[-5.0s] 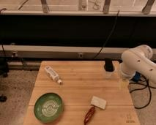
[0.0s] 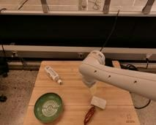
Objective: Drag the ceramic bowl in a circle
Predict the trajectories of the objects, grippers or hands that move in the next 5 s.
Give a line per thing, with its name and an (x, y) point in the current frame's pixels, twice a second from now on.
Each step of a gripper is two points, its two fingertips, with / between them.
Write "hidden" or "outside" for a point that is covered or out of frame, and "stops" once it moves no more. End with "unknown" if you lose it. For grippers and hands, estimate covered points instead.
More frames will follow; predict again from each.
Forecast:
robot's right gripper: (91, 95)/(80, 79) (87, 96)/(75, 81) (84, 97)/(71, 83) (80, 98)/(66, 85) (78, 99)/(64, 87) (75, 100)/(61, 89) (72, 101)/(57, 90) (69, 101)/(54, 92) (67, 103)/(52, 94) (66, 103)/(51, 95) (66, 103)/(51, 95)

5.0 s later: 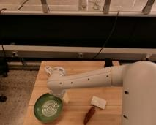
green ceramic bowl: (49, 108) (49, 105) (50, 103) (50, 101) (51, 98) (52, 96) (52, 94) (53, 91) (54, 89) (54, 87) (55, 84)
white plastic bottle: (53, 75) (53, 74) (53, 74) (54, 74) (54, 73) (54, 73) (54, 73) (55, 72) stops
robot's right gripper: (66, 103)/(51, 95) (66, 103)/(51, 94) (66, 103)/(50, 95) (65, 103)/(48, 98) (61, 104)/(53, 102) (57, 103)/(56, 102) (58, 97)/(57, 97) (60, 94)/(59, 94) (61, 91)/(60, 91) (63, 90)/(62, 90) (66, 90)/(65, 89)

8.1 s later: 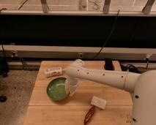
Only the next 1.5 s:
green ceramic bowl: (58, 89) (57, 94) (55, 98) (54, 102)
robot's right gripper: (70, 97)/(69, 96) (71, 106)/(71, 106) (69, 110)/(68, 109) (63, 109)/(62, 108)

